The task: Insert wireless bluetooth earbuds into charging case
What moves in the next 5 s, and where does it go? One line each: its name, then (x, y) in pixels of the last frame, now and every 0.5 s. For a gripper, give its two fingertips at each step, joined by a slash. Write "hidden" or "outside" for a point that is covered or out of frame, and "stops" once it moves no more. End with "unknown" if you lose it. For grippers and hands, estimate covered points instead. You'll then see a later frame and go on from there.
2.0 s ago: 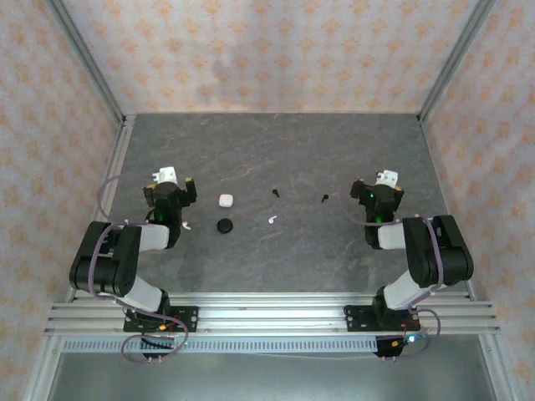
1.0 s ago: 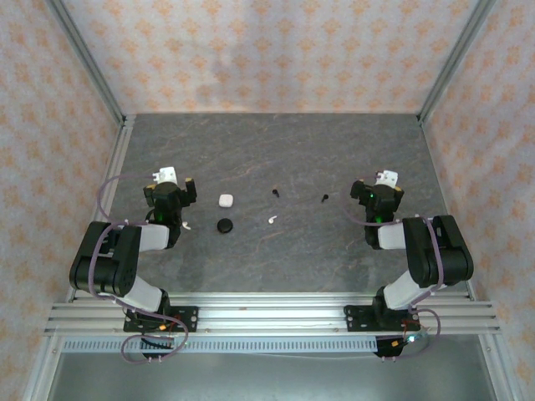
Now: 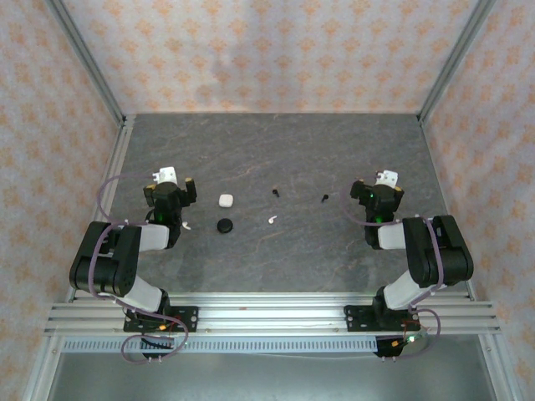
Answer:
round black charging case: (224, 226) (224, 226) (224, 226) (224, 226) (224, 226) (225, 225) hidden hidden hidden hidden (279, 207)
robot's left gripper: (157, 183)/(187, 179) (151, 175)/(182, 171) (160, 185)/(185, 178) (210, 228)/(229, 218) (219, 236)/(236, 224) (220, 227)/(236, 214) (221, 228)/(234, 220) (227, 217)/(238, 214) (257, 199)/(267, 203) (273, 205)/(279, 213) (277, 203)/(283, 211)
robot's right gripper: (359, 183)/(388, 184) (361, 182)/(391, 183) (364, 159)/(393, 165) (317, 187)/(341, 188) (294, 202)/(317, 200) (291, 201)/(314, 198) (290, 200)/(312, 198) (287, 194)/(309, 194) (289, 182)/(305, 186) (274, 198)/(286, 203) (275, 206)/(284, 211)

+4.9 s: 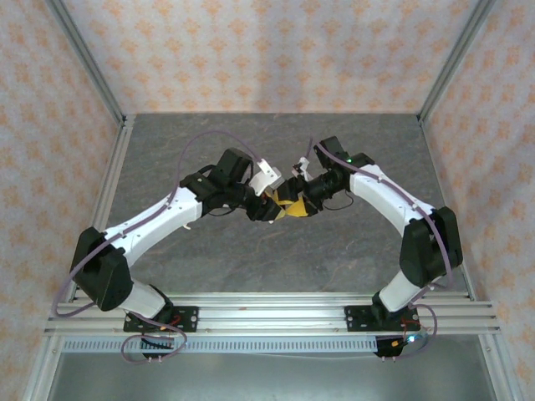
round black charging case: (279, 206) (278, 207) (276, 206) (278, 200) (280, 180) (274, 173) (275, 168) (276, 162) (277, 152) (274, 143) (272, 141)
robot's left gripper: (277, 204)/(283, 212) (276, 207)/(281, 215) (271, 206)/(279, 215) (262, 187)/(276, 202) (235, 184)/(252, 191) (260, 179)/(268, 185) (270, 173)/(274, 176) (275, 170)/(276, 171) (276, 157)/(277, 157) (274, 151)/(275, 151) (272, 150)/(273, 150)
robot's right gripper: (275, 205)/(284, 211) (274, 210)/(277, 212) (272, 209)/(274, 210) (276, 196)/(278, 197) (280, 178)/(281, 178) (275, 171)/(276, 171) (275, 167)/(275, 166) (278, 163)/(278, 163) (273, 151)/(276, 154) (278, 144)/(281, 147) (276, 142)/(278, 143)

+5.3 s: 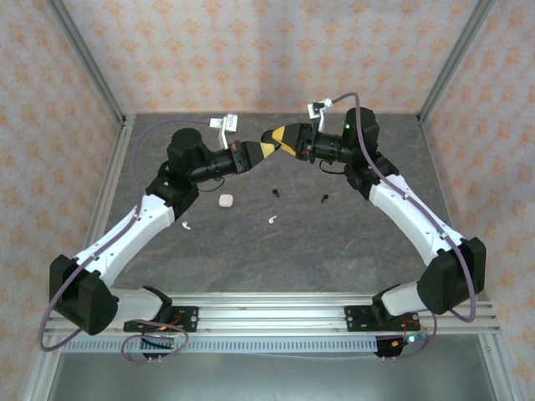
round black charging case: (271, 140) (267, 142) (273, 144) (273, 141) (272, 140) (267, 147) (262, 157) (256, 167) (247, 178) (243, 186) (242, 194)
robot's left gripper: (272, 150)/(273, 150) (268, 149)/(275, 147) (246, 147)/(255, 156) (259, 150)/(265, 158) (271, 143)/(274, 147) (271, 147)/(272, 147) (264, 164)/(265, 164) (256, 172)/(257, 172) (243, 183)/(244, 183) (242, 194)/(242, 195) (239, 199)/(239, 200)
robot's right gripper: (272, 141)/(274, 143) (270, 144)/(271, 144) (276, 147)/(277, 146) (276, 142)/(277, 141) (276, 140)/(276, 139) (276, 143)/(277, 141) (273, 154)/(275, 151) (274, 154)/(279, 153) (280, 160)/(288, 161) (268, 190)/(278, 189) (267, 194)/(276, 192)

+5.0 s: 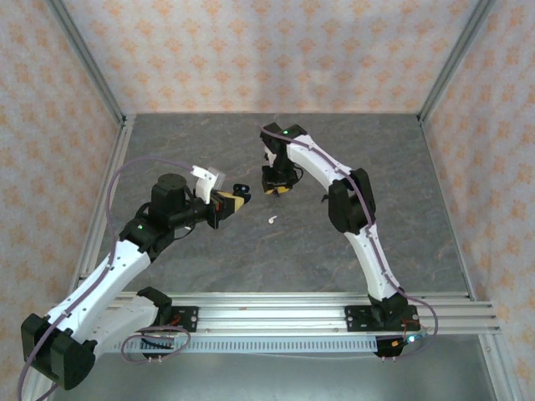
round black charging case: (242, 194) (242, 195) (245, 196) (248, 195) (249, 197) (250, 199) (252, 200) (253, 202) (254, 203) (257, 201) (259, 198)
black earbud: (275, 193) (275, 193) (277, 193) (281, 196) (288, 206) (295, 215) (296, 218) (296, 218) (296, 219) (297, 213) (298, 204)
robot's left gripper: (239, 199)/(239, 200) (240, 200)/(241, 200) (242, 202)/(243, 202) (246, 201)/(246, 201) (250, 203)/(250, 203) (248, 205)/(249, 205) (249, 205)/(249, 206) (251, 207)/(251, 208) (253, 209)/(253, 209) (253, 210)/(254, 210) (256, 205)/(256, 205)
robot's right gripper: (267, 194)/(276, 192) (267, 192)/(276, 189) (270, 195)/(276, 193) (277, 200)/(280, 198) (292, 220)/(296, 219) (290, 218)/(297, 216) (290, 219)/(298, 217) (289, 218)/(296, 216) (291, 221)/(297, 219) (292, 220)/(295, 219) (295, 206)/(296, 206)

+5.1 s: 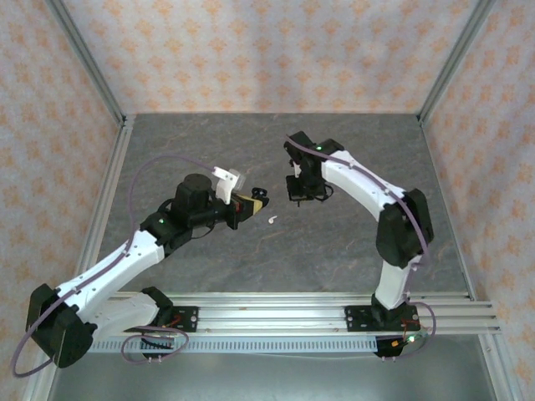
round black charging case: (260, 197) (264, 194) (267, 190) (267, 187) (268, 183) (268, 184) (268, 186) (268, 186) (268, 182) (265, 179) (259, 185)
black earbud: (298, 202) hidden hidden hidden hidden hidden hidden hidden hidden (267, 178) (262, 185)
robot's left gripper: (258, 203)/(258, 203) (264, 197)/(264, 197) (265, 194)/(266, 195) (269, 189)/(270, 190) (266, 188)/(266, 188) (267, 191)/(267, 191) (266, 193)/(266, 193) (267, 191)/(267, 192) (267, 189)/(267, 190) (263, 187)/(264, 187) (257, 191)/(257, 192)
robot's right gripper: (295, 201)/(296, 201) (294, 190)/(294, 190) (291, 172)/(291, 172) (276, 167)/(276, 167) (270, 171)/(270, 171) (268, 177)/(268, 177) (268, 182)/(268, 182) (265, 185)/(266, 184) (262, 188)/(266, 179) (267, 170)/(275, 159) (312, 150)/(327, 151)

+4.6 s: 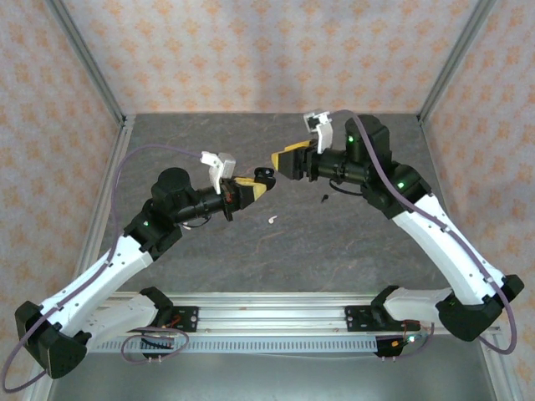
round black charging case: (264, 179) (257, 187) (256, 191) (258, 193) (263, 194) (271, 194) (277, 193) (275, 195) (272, 194) (271, 187) (276, 176)
black earbud: (267, 178) (261, 186) (259, 190) (261, 193) (267, 194) (274, 194) (280, 193) (279, 195) (276, 194) (274, 186) (279, 175)
black earbud: (324, 198) (324, 198) (324, 198) (324, 198) (324, 198) (324, 198) (324, 198) (324, 198) (322, 191) (316, 176) hidden
robot's left gripper: (262, 186)/(262, 186) (256, 194)/(256, 194) (254, 198)/(254, 199) (255, 200)/(256, 201) (262, 200)/(263, 201) (272, 196)/(272, 196) (276, 198)/(276, 198) (276, 198)/(276, 199) (268, 203)/(269, 204) (272, 191)/(272, 192) (283, 173)/(283, 174)
robot's right gripper: (272, 163)/(283, 152) (318, 161)/(332, 164) (324, 196)/(336, 201) (321, 204)/(330, 208) (317, 197)/(326, 200) (317, 195)/(326, 198) (319, 197)/(328, 199) (322, 198)/(326, 199) (321, 195)/(324, 196) (312, 167)/(314, 167) (319, 151)/(320, 151)

